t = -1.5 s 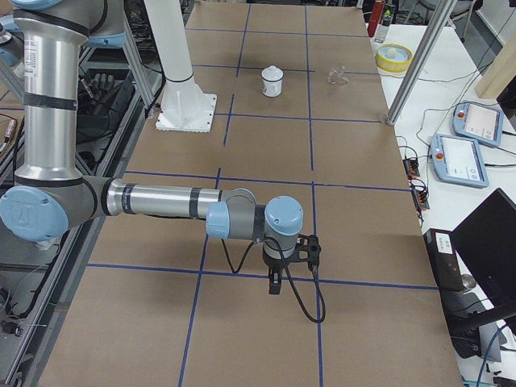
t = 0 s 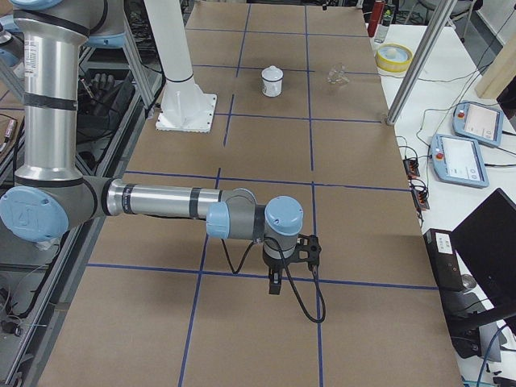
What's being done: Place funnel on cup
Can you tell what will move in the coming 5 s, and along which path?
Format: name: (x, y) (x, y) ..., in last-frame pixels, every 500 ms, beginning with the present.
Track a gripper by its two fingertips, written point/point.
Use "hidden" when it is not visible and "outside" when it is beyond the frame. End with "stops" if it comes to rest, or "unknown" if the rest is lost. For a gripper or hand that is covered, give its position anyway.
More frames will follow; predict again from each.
robot's left gripper: (323, 5)/(322, 13) (313, 20)/(313, 27) (283, 46)/(285, 53) (270, 59)/(273, 69) (270, 62)/(273, 71) (272, 65)/(275, 74) (273, 65)/(275, 74) (272, 67)/(274, 74) (272, 69)/(273, 73) (272, 69)/(273, 72) (276, 61)/(276, 64)

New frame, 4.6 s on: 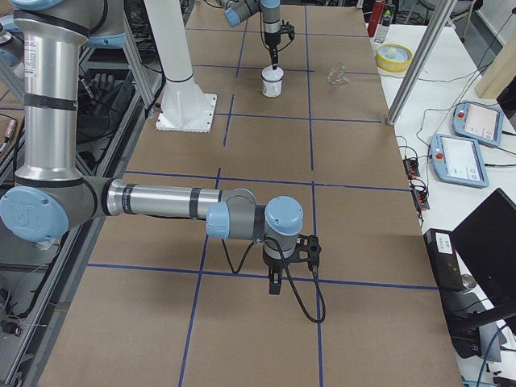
white cup lid: (272, 72) (271, 68) (269, 64) (267, 62) (263, 69) stops
robot's left gripper: (272, 68)/(273, 72) (276, 58)/(276, 61) (268, 46)/(268, 49) (266, 59)/(266, 61) (262, 66)/(262, 69) (261, 68)/(261, 71) (262, 67)/(262, 71) (277, 52)/(280, 58) (298, 47)/(308, 47) (315, 64)/(329, 58) (324, 71)/(337, 64)

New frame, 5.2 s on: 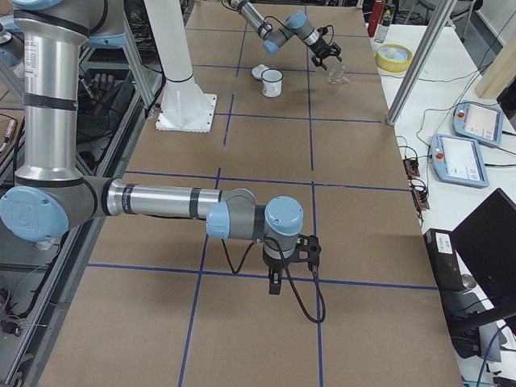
clear glass funnel: (338, 76) (338, 76) (338, 76) (339, 75) (342, 70) (346, 64) (336, 53) (319, 45) (294, 54) (269, 63) (268, 68)
robot's left gripper: (325, 72)/(339, 64) (330, 73)/(343, 65) (335, 72)/(343, 67) (337, 72)/(344, 67) (340, 71)/(343, 69) (346, 63)/(347, 62) (347, 46)/(348, 45) (321, 32)/(322, 32) (283, 47)/(284, 47) (269, 68)/(269, 69) (271, 76)/(271, 76)

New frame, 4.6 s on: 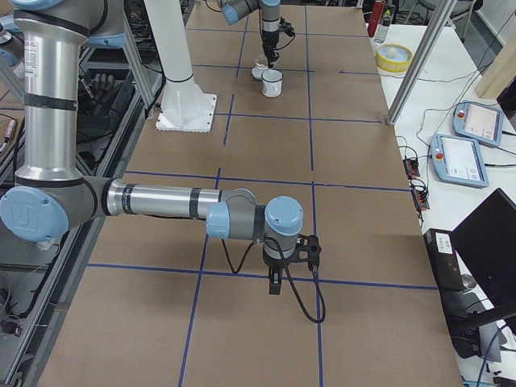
clear glass funnel: (264, 65) (268, 69) (271, 73) stops
robot's left gripper: (269, 70)/(269, 70) (272, 77)/(272, 78) (273, 79)/(273, 80) (273, 80)/(273, 80) (272, 73)/(277, 81) (285, 53)/(290, 62) (301, 19)/(300, 27) outside/(291, 0) outside stops

